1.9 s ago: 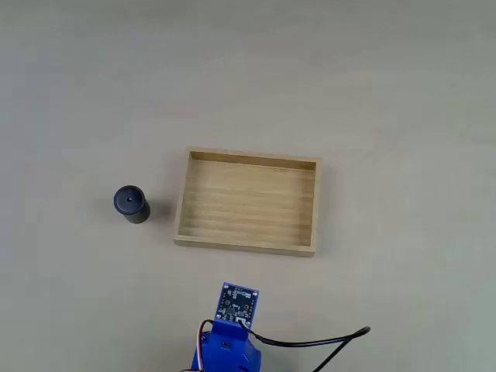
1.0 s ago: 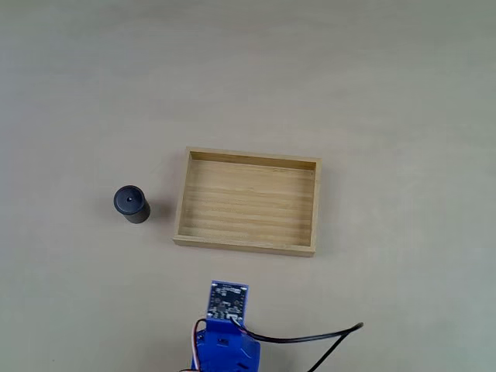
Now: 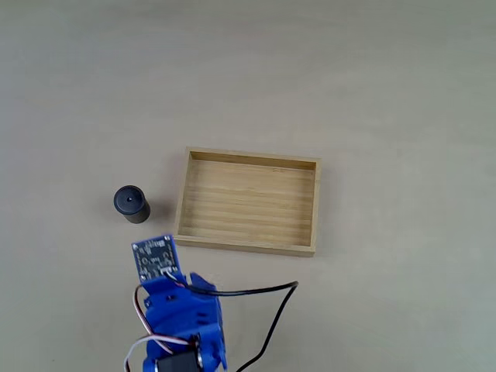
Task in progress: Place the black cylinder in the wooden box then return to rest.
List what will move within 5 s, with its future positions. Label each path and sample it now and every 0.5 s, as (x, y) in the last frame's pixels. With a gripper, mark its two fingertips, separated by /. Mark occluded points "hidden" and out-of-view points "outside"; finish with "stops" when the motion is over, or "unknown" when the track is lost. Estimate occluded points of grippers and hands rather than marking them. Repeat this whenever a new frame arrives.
blue robot gripper: (160, 284)/(194, 274) (144, 254)/(180, 246) (133, 234)/(170, 224) (126, 225)/(161, 214) (121, 217)/(156, 205) (123, 214)/(159, 202) (125, 212)/(160, 200) (120, 210)/(155, 198) (118, 209)/(151, 197) (117, 208)/(149, 197) (116, 207)/(146, 196)

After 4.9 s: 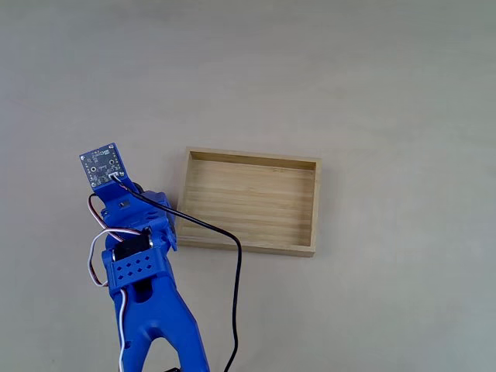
black cylinder: (132, 201) (129, 197) (126, 193) (153, 195) (213, 198) (234, 200) (256, 202) (250, 193) (247, 195) (247, 195) hidden
blue robot gripper: (117, 208)/(146, 197) (114, 203)/(144, 191) (111, 198)/(142, 186) (136, 195)/(169, 186) (198, 194)/(232, 191) (218, 197)/(252, 196) (239, 201)/(273, 202) (233, 193)/(267, 194) (232, 197)/(263, 197) (232, 195)/(267, 195) (232, 193)/(269, 190)

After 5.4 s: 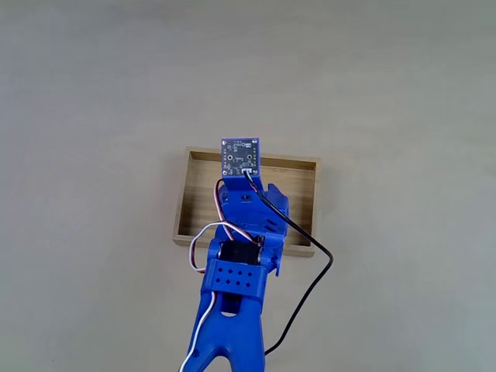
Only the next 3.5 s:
blue robot gripper: (233, 191)/(270, 186) (228, 196)/(266, 194) (222, 231)/(255, 233) (234, 276)/(249, 279) (234, 306)/(246, 308) (235, 335)/(244, 337) (235, 341)/(243, 343) (234, 341)/(243, 343)

